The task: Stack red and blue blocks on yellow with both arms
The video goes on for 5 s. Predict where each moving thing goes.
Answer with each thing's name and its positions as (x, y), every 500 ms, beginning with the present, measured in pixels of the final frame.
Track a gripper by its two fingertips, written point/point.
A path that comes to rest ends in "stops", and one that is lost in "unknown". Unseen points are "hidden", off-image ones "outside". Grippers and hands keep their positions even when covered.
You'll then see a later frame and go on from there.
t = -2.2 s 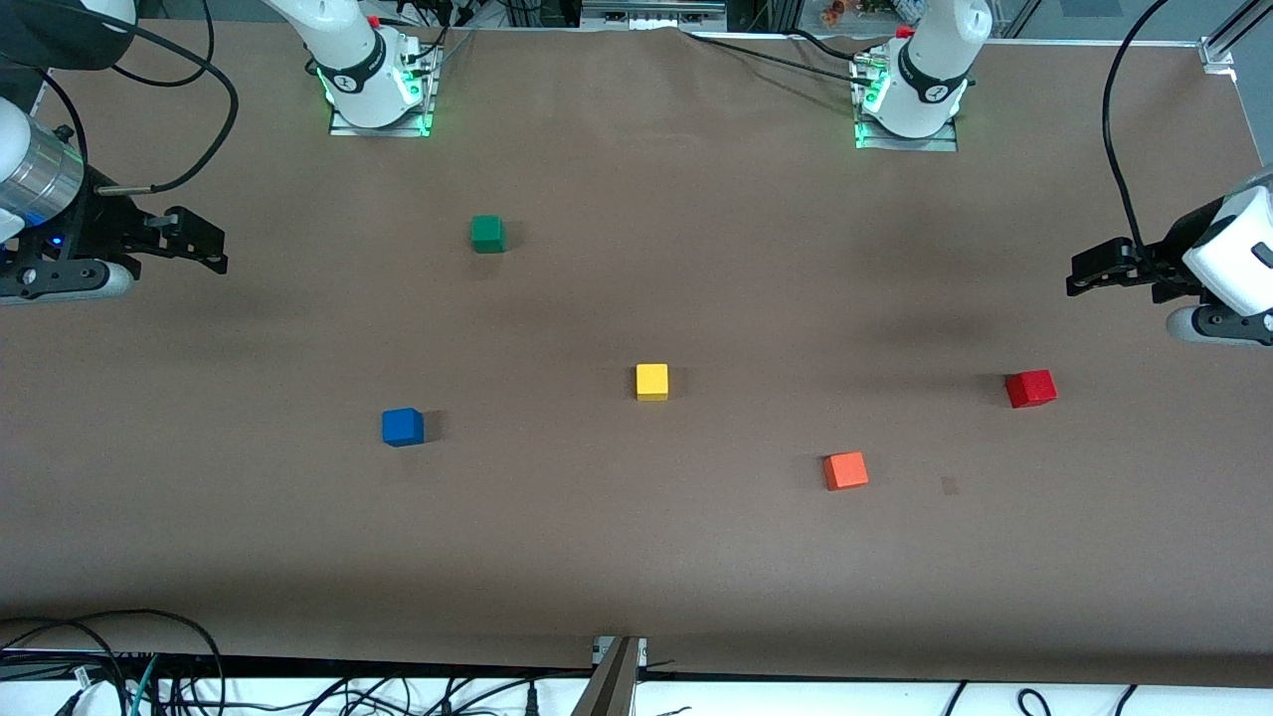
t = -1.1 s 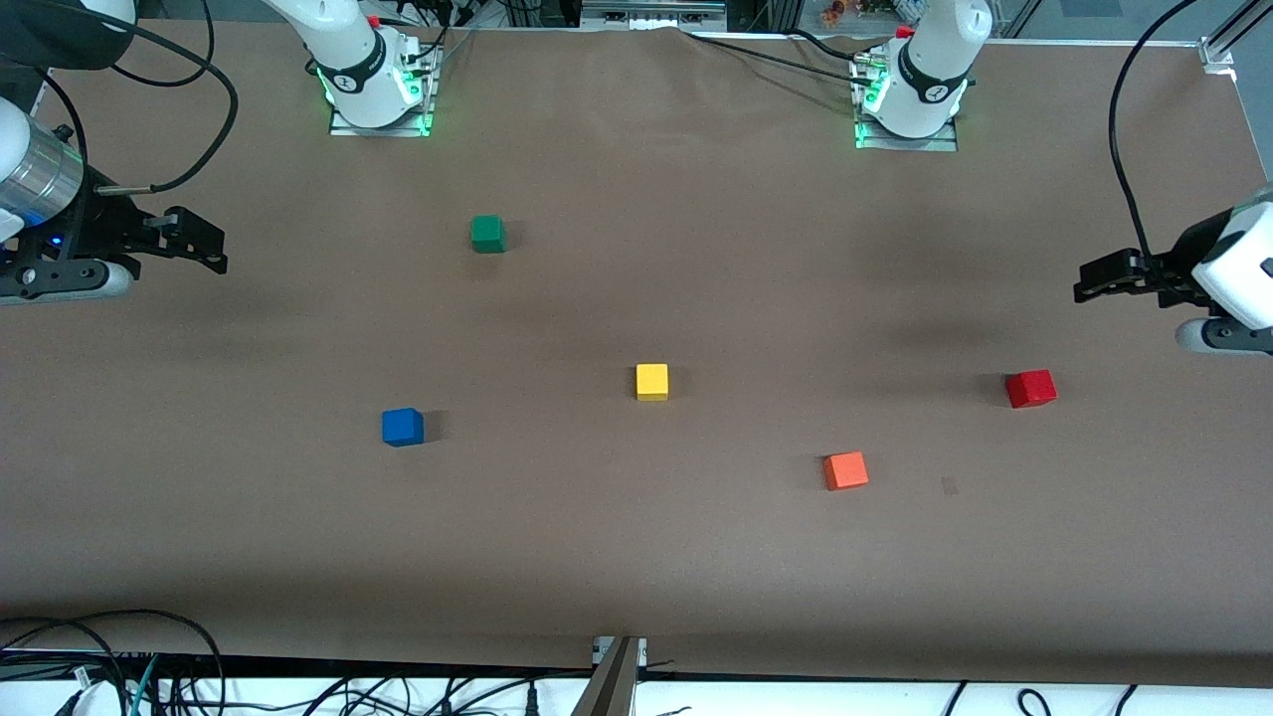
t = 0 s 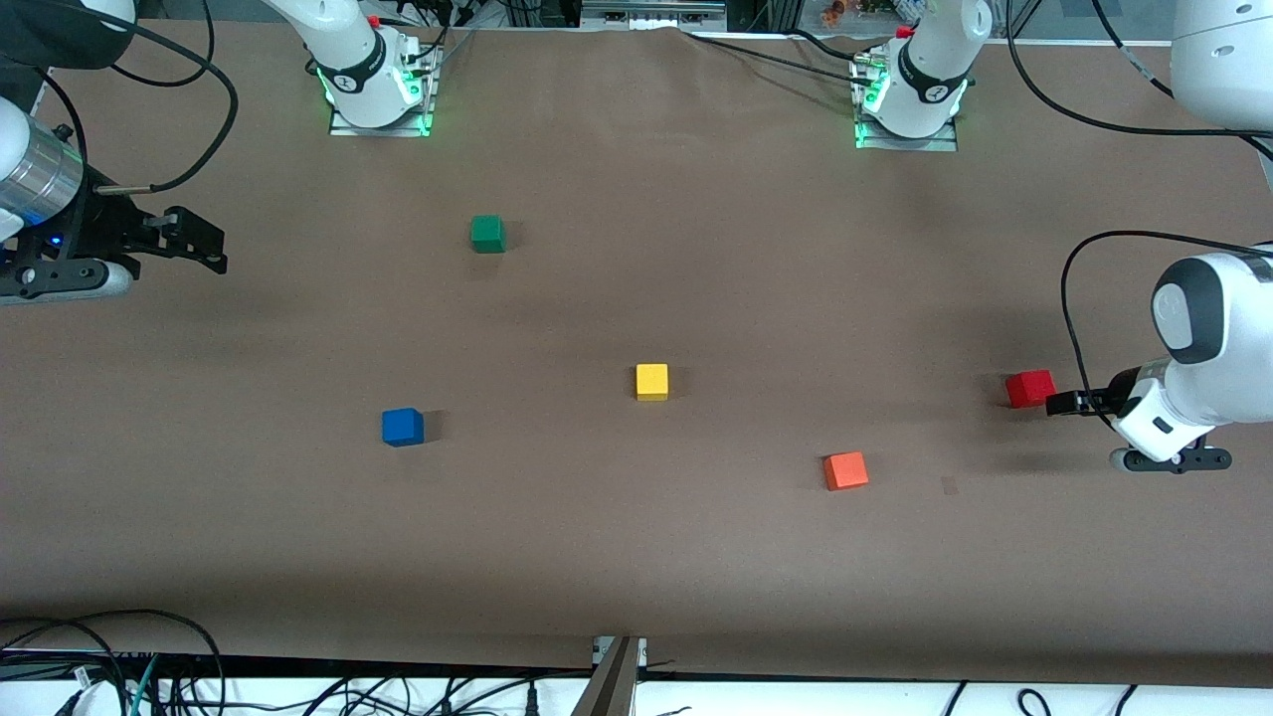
red block: (1030, 388) (1030, 388) (1030, 388) (1029, 391) (993, 399) (857, 400) (689, 373) (657, 370) stops
robot's left gripper: (1050, 409)/(1109, 407) (1031, 408)/(1086, 406) (1015, 399)/(1068, 397) (1020, 393)/(1052, 392) (1007, 403)/(1041, 404) (831, 399)/(868, 403) (663, 367)/(697, 368) (636, 366)/(669, 365) stops
robot's right gripper: (141, 272)/(220, 267) (141, 272)/(220, 267) (141, 272)/(220, 267) (141, 272)/(220, 267) (135, 274)/(215, 269) (126, 296)/(209, 291) (210, 362)/(276, 354) (287, 414)/(344, 404) (352, 441)/(405, 430) (369, 436)/(419, 427) (372, 434)/(423, 428)

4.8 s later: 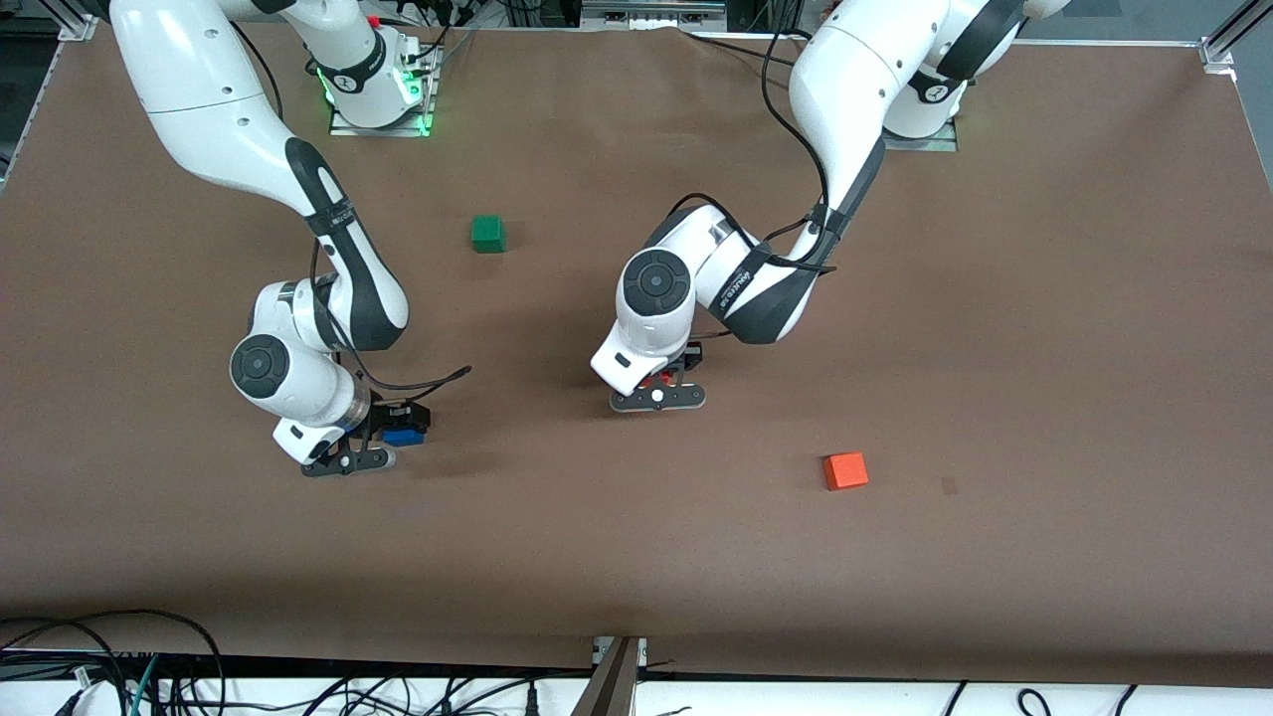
blue block: (402, 426) (402, 426) (402, 426) (408, 427) (450, 424) (578, 377) (641, 350) stops
robot's left gripper: (634, 371)/(665, 369) (633, 385)/(690, 380) (756, 415)/(823, 413) (988, 411)/(1065, 414) (1045, 394)/(1123, 398) (1067, 345)/(1148, 350) (1045, 311)/(1122, 313) (1034, 311)/(1110, 314) stops
robot's right gripper: (370, 434)/(420, 428) (374, 433)/(424, 428) (384, 433)/(415, 430) (387, 436)/(418, 432) (429, 435)/(462, 431) (563, 385)/(599, 382) (616, 358)/(650, 355) (626, 358)/(659, 355) stops

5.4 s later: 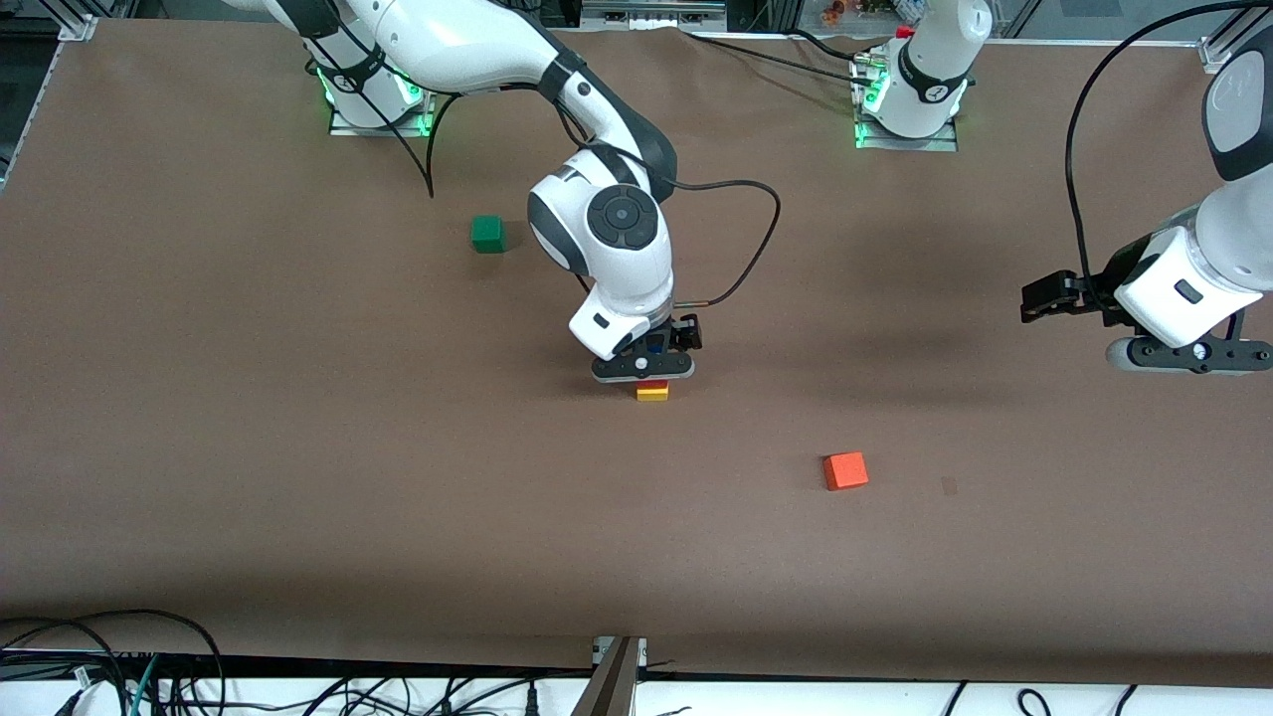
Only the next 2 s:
robot's right gripper: (619, 358)/(678, 355) (528, 364)/(597, 370) (354, 331)/(427, 342) (225, 277)/(297, 288) (149, 263)/(217, 273)

